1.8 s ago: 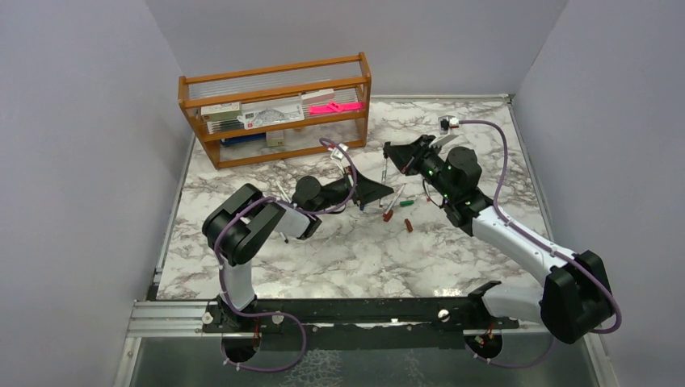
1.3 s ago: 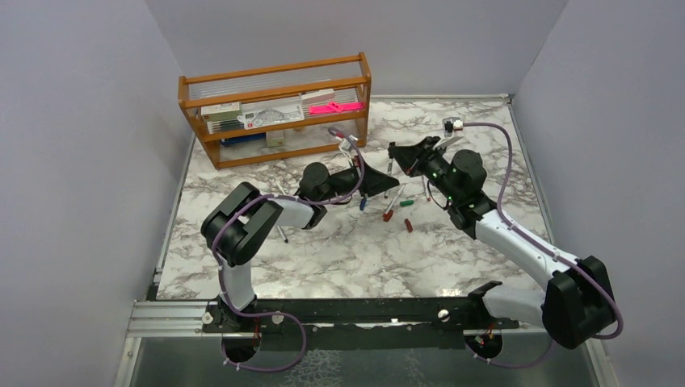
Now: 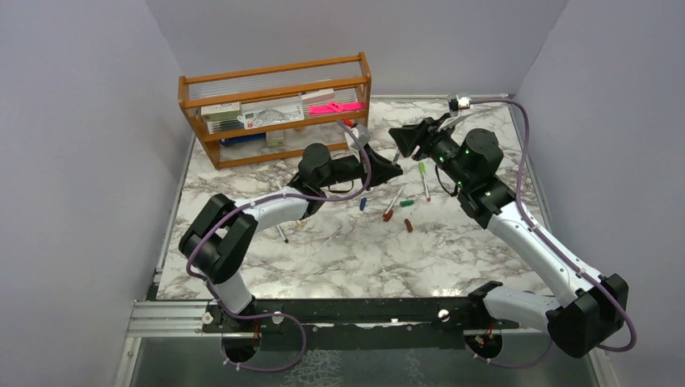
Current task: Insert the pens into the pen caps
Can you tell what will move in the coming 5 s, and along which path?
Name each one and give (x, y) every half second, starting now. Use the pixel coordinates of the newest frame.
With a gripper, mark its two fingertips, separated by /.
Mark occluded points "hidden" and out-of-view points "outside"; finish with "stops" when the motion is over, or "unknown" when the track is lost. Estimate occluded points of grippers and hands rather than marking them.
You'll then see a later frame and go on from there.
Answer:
white pen for black cap: (395, 161) (397, 160) (411, 151) (411, 151) (410, 151) (409, 151) (404, 150) (401, 154) (416, 176) (415, 181) (416, 183)
black pen cap: hidden hidden hidden hidden (415, 126) (414, 126) (408, 125) (398, 123) hidden hidden hidden
robot's left gripper: (402, 168)/(402, 169) (403, 170)/(404, 171) (416, 160)/(416, 161) (419, 160)/(419, 161) (414, 153)/(414, 154) (418, 153)/(418, 154) (414, 154)/(417, 157) (379, 161)/(395, 176) (372, 163)/(390, 179) stops
robot's right gripper: (391, 129)/(402, 126) (396, 131)/(399, 130) (407, 123)/(410, 122) (404, 132)/(412, 130) (395, 143)/(407, 140) (409, 142)/(411, 142) (405, 144)/(407, 144) (400, 146)/(402, 145) (416, 170)/(418, 169) (417, 178)/(419, 177) (415, 181)/(424, 180)

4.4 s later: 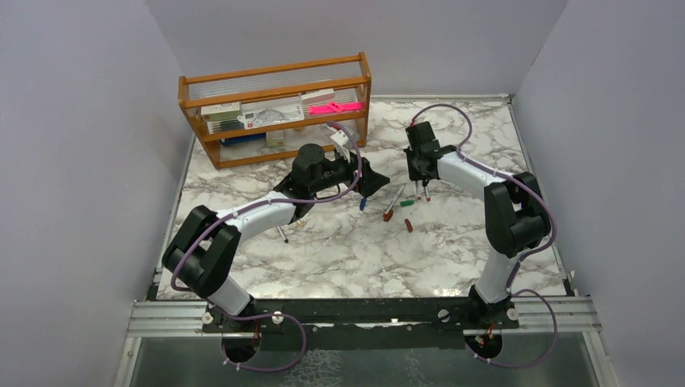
white pen for green cap: (395, 200) (395, 200) (395, 200) (394, 200) (389, 199) (385, 199) (390, 192) (398, 183) (402, 180) hidden (358, 161)
robot's left gripper: (372, 164)/(390, 179) (372, 164)/(390, 180) (365, 158)/(387, 171) (377, 172)/(400, 187) (374, 189)/(394, 203) (386, 196)/(386, 196) (391, 195)/(391, 195) (410, 175)/(410, 175) (412, 170)/(415, 173) (415, 174)/(418, 177) (391, 170)/(392, 170)
robot's right gripper: (416, 176)/(418, 175) (414, 180)/(423, 179) (412, 166)/(422, 165) (428, 164)/(439, 166) (436, 156)/(447, 159) (437, 158)/(447, 160) (417, 160)/(432, 164) (408, 161)/(419, 164) (409, 160)/(411, 161) (405, 160)/(407, 160) (407, 157)/(422, 160)

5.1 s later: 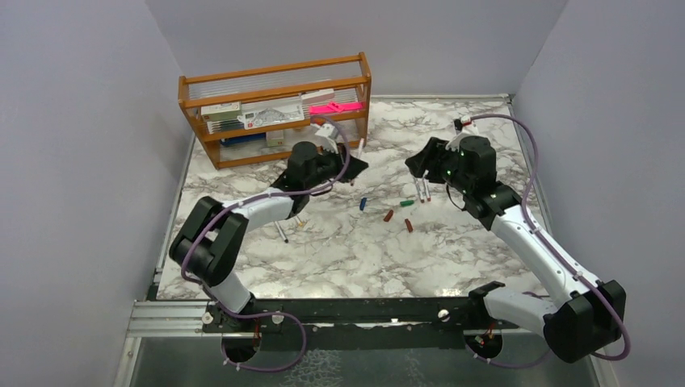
white pen for green cap: (358, 161) (344, 159) (344, 163) (344, 165) (344, 167) (344, 168) (346, 170) (345, 170) (345, 170) (352, 168) (372, 176)
dark green pen cap: (407, 203) (407, 203) (407, 203) (407, 201) (408, 199) (408, 198) (408, 198) hidden hidden hidden (386, 153)
robot's left gripper: (369, 165)/(370, 165) (353, 160)/(354, 161) (353, 164)/(354, 165) (353, 166)/(354, 166) (352, 168)/(354, 169) (353, 170)/(354, 170) (354, 171)/(355, 171) (354, 172)/(355, 172) (353, 171)/(354, 171) (356, 172)/(357, 172) (389, 181)/(389, 182)
robot's right gripper: (407, 160)/(424, 163) (410, 195)/(412, 195) (407, 206)/(408, 207) (403, 204)/(404, 205) (400, 194)/(402, 194) (398, 181)/(412, 181) (400, 192)/(412, 192) (399, 198)/(411, 198) (403, 198)/(411, 197) (401, 196)/(404, 196) (388, 152)/(390, 152)

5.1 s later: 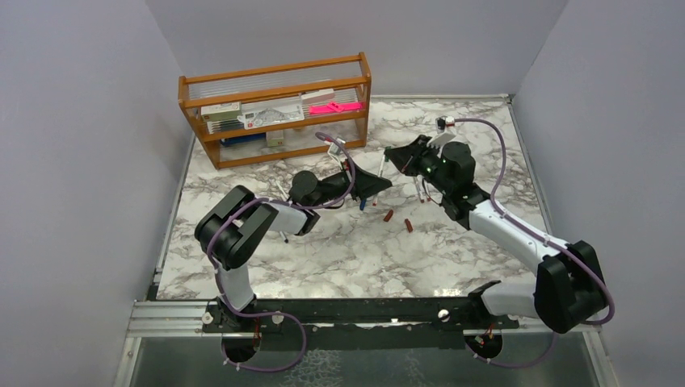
robot's right gripper: (387, 151)/(389, 151) (389, 141)/(390, 141) (389, 140)/(391, 140) (388, 145)/(390, 145) (388, 145)/(389, 145) (389, 141)/(390, 141) (388, 137)/(390, 137) (388, 139)/(390, 139) (388, 142)/(390, 142) (388, 144)/(389, 144) (388, 147)/(389, 147)

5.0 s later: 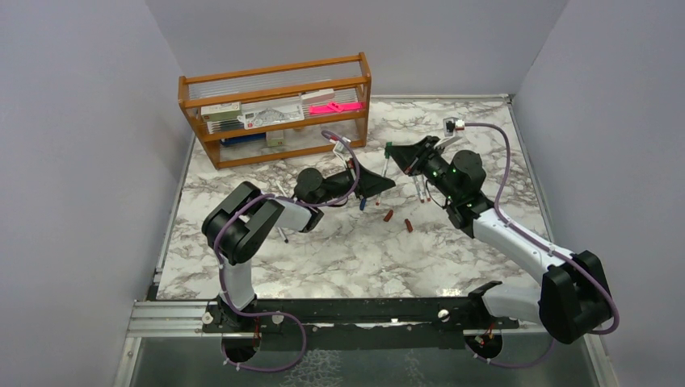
white pen for green cap: (382, 177) (383, 180) (392, 168) (393, 164) (397, 167) (401, 166) (410, 157) (397, 158) (397, 168) (391, 181) (404, 182)
dark green pen cap: (387, 150) (389, 156) (399, 143) (400, 140) hidden hidden hidden (407, 138) (399, 145) hidden hidden
robot's left gripper: (394, 181)/(395, 181) (395, 179)/(395, 179) (404, 169)/(405, 169) (406, 163)/(406, 164) (409, 172)/(409, 173) (412, 169)/(412, 171) (422, 162)/(422, 164) (410, 160)/(411, 161) (403, 166)/(405, 166) (395, 178)/(397, 178) (395, 178)/(404, 176)
robot's right gripper: (388, 147)/(389, 147) (388, 154)/(389, 154) (398, 143)/(400, 143) (392, 153)/(403, 147) (391, 141)/(400, 137) (395, 139)/(398, 138) (407, 133)/(410, 131) (413, 142)/(433, 143) (445, 146)/(467, 153) (440, 156)/(462, 162) (438, 160)/(460, 166)

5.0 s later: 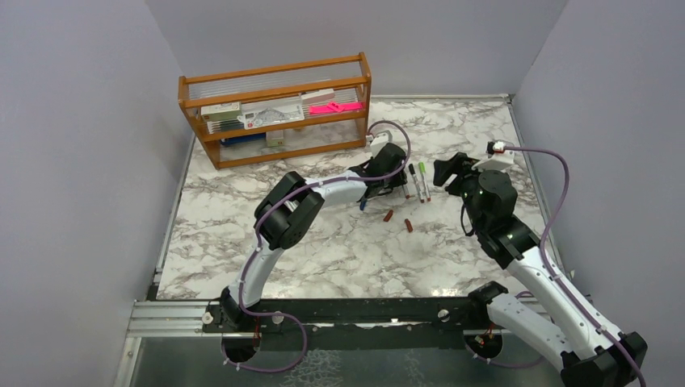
uncapped white pen: hidden hidden (289, 203) (289, 203) (289, 202) (295, 197) (322, 180) (355, 150) (361, 144) stops
robot's left gripper: (395, 178)/(404, 176) (374, 180)/(386, 179) (294, 175)/(317, 163) (257, 185)/(278, 166) (251, 190)/(270, 170) (252, 190)/(272, 170) (290, 151)/(307, 141) (344, 136)/(357, 138) (369, 146)/(377, 149) (371, 145)/(379, 147) (373, 144)/(374, 144)
robot's right gripper: (438, 160)/(460, 166) (426, 179)/(429, 179) (359, 193)/(374, 190) (291, 215)/(305, 206) (294, 221)/(302, 215) (302, 220)/(304, 218) (332, 181)/(334, 180) (361, 170)/(363, 169) (364, 165)/(366, 164) stops

